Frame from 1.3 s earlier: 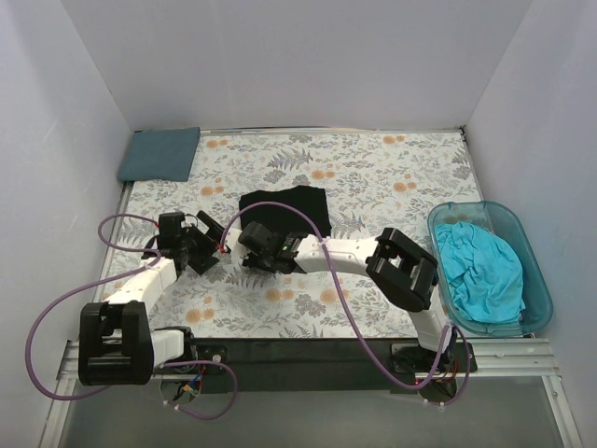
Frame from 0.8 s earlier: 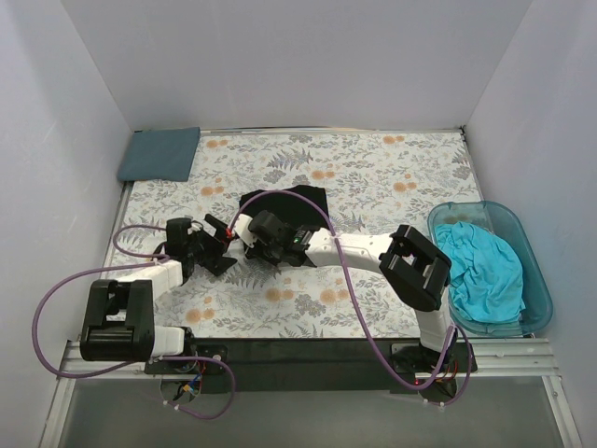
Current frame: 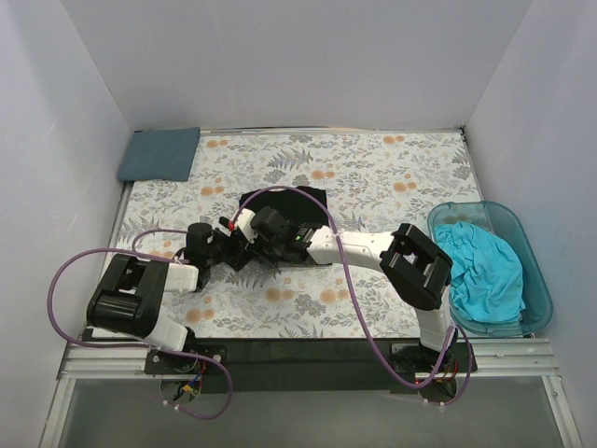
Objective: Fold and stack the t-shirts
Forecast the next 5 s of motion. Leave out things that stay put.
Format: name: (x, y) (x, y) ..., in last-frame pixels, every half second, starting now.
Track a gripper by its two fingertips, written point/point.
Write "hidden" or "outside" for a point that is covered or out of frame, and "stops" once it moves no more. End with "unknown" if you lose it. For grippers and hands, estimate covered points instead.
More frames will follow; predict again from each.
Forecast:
black folded t-shirt: (285, 225) (269, 206) (253, 187) (236, 168) (209, 145) (195, 141) (183, 141) (173, 145) (166, 148) (161, 148) (160, 152)
robot's left gripper: (258, 248)/(253, 228) (255, 239)/(255, 238) (235, 193)/(236, 191) (209, 164)/(210, 163) (184, 132)/(185, 131) (164, 131)/(165, 129) (148, 131)/(149, 129) (143, 147)/(143, 145) (136, 148)/(136, 147) (131, 149)/(131, 147) (130, 152)/(131, 148)
robot's right gripper: (261, 251)/(261, 251) (264, 261)/(274, 244) (302, 249)/(319, 231) (317, 263)/(335, 247) (320, 269)/(336, 254) (325, 270)/(342, 255) (327, 271)/(344, 256) stops

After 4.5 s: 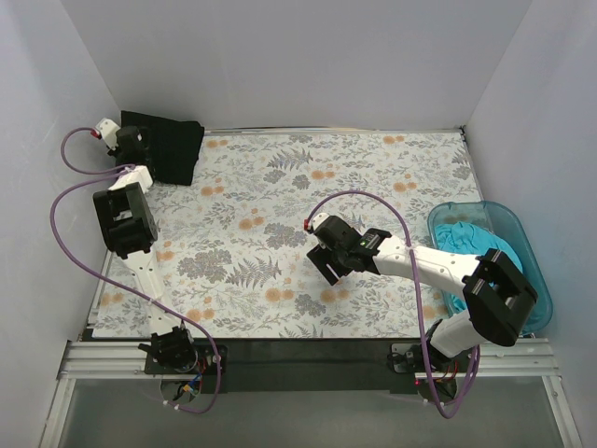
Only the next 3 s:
robot's left gripper: (130, 149)/(130, 147) (128, 154)/(130, 146) (131, 165)/(139, 141) (122, 149)/(129, 121) (152, 158)/(155, 128) (175, 194)/(183, 164) (157, 237)/(163, 209)
robot's right gripper: (330, 272)/(347, 258) (330, 273)/(346, 258) (331, 264)/(349, 250) (341, 248)/(363, 237) (356, 238)/(389, 227) (382, 224)/(421, 218) (400, 219)/(441, 217)

